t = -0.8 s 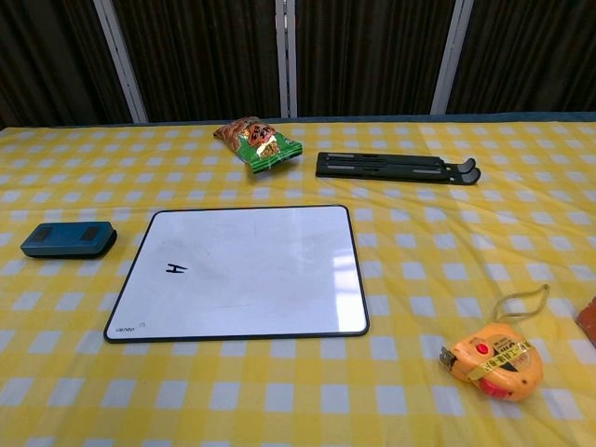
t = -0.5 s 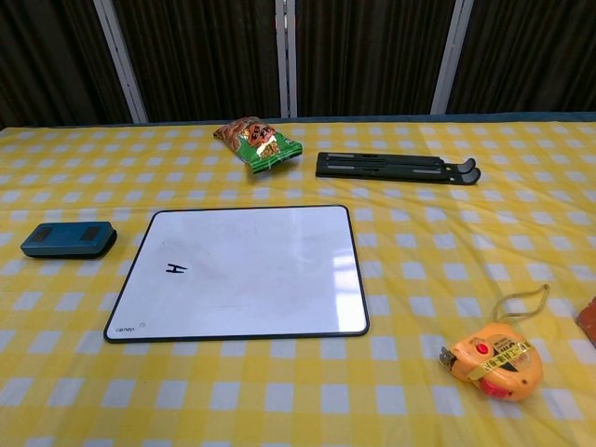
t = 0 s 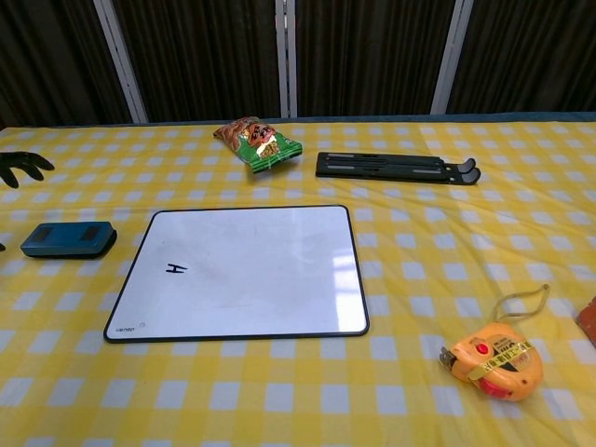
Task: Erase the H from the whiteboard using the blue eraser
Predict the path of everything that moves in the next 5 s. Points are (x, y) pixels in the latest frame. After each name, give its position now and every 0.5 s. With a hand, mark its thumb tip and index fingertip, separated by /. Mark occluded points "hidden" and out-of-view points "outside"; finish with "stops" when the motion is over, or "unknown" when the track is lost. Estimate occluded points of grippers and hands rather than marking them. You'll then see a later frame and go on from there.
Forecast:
blue eraser: (69, 240) (69, 242) (74, 238) (124, 231) (186, 253) (202, 289) (194, 272) (192, 272) (214, 286) (146, 244) (90, 229)
robot hand: (4, 248)/(53, 169) (31, 252)/(66, 201) (56, 251)/(81, 221) (105, 244)/(132, 213) (166, 265)/(196, 234) (179, 301)/(213, 268) (174, 287)/(201, 253) (171, 286)/(201, 253) (194, 301)/(222, 266) (127, 258)/(153, 226) (72, 239)/(107, 199)

